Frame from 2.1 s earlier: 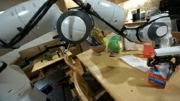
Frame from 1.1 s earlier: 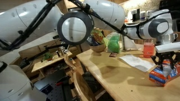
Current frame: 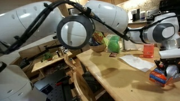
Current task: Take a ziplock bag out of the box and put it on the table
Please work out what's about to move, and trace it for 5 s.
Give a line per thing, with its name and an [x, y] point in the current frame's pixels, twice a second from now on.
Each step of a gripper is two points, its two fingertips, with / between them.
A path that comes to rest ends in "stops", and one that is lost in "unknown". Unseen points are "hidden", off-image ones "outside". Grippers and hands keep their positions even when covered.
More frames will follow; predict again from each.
orange and blue ziplock bag box: [165, 73] [166, 74] [166, 73] [166, 70] [166, 70] [166, 71] [167, 71] [168, 72] [170, 77] stops
gripper: [179, 75]/[167, 75] [174, 76]/[171, 76] [171, 74]/[170, 74] [170, 54]/[170, 54] [166, 46]/[165, 46] [171, 62]/[171, 62] [174, 74]/[173, 74] [175, 76]/[175, 76] outside [176, 77]/[176, 77] [171, 80]/[171, 80]

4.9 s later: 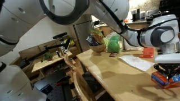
orange and blue ziplock bag box: [170, 77] [170, 77] [169, 76] [166, 75] [159, 74] [155, 73] [156, 74] [157, 74] [155, 72] stops
gripper: [171, 80]/[170, 80] [174, 79]/[173, 79] [174, 78]/[173, 78] [174, 80]/[165, 78] [175, 81]/[155, 76] [160, 77]/[149, 74] [154, 78]/[152, 78] [153, 78]/[153, 78] [158, 69]/[157, 69] [155, 66]/[155, 66] [154, 71]/[154, 71]

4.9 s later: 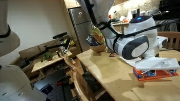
orange and blue ziplock bag box: [155, 72] [155, 72] [155, 72] [155, 72] [155, 72] [154, 72] [152, 72] [146, 71] [145, 70] [144, 69] [143, 68]
gripper: [154, 71]/[154, 71] [153, 65]/[152, 65] [145, 60]/[145, 60] [148, 69]/[148, 69] [150, 73]/[150, 73] [148, 73]/[147, 73] [149, 76]/[145, 74] [152, 78]/[140, 73] [153, 78]/[138, 73] [152, 76]/[136, 72] [150, 66]/[135, 65]

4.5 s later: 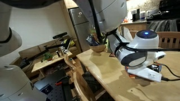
orange and blue ziplock bag box: [144, 69] [143, 68] [143, 67] [142, 67] [142, 67] [142, 67] [142, 67] [142, 67] [142, 67] [141, 66] [141, 65]
gripper: [151, 76]/[136, 72] [150, 66]/[135, 65] [146, 65]/[134, 64] [143, 65]/[130, 62] [143, 70]/[130, 65] [143, 70]/[130, 65] [141, 68]/[129, 63] [145, 70]/[133, 63] [148, 72]/[136, 65] [148, 72]/[138, 66] [145, 70]/[140, 67]

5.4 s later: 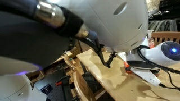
gripper: [147, 70]/[137, 65] [147, 70]/[135, 63] [144, 67]/[132, 61] [146, 68]/[133, 62] [148, 69]/[135, 63] [145, 68]/[139, 65] [142, 67]/[142, 67] [143, 68]/[140, 66] [146, 69]/[137, 64] [149, 69]/[137, 63] [146, 68]/[136, 63]

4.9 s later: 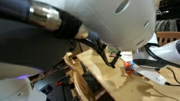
gripper: [146, 68]/[136, 63] [144, 67]/[137, 63] [145, 67]/[135, 62] [144, 66]/[133, 61] [142, 65]/[132, 61] [142, 66]/[132, 61] [140, 66]/[133, 63] [141, 68]/[131, 63] [141, 68]/[132, 63] [140, 67]/[131, 61] [137, 67]/[129, 60]

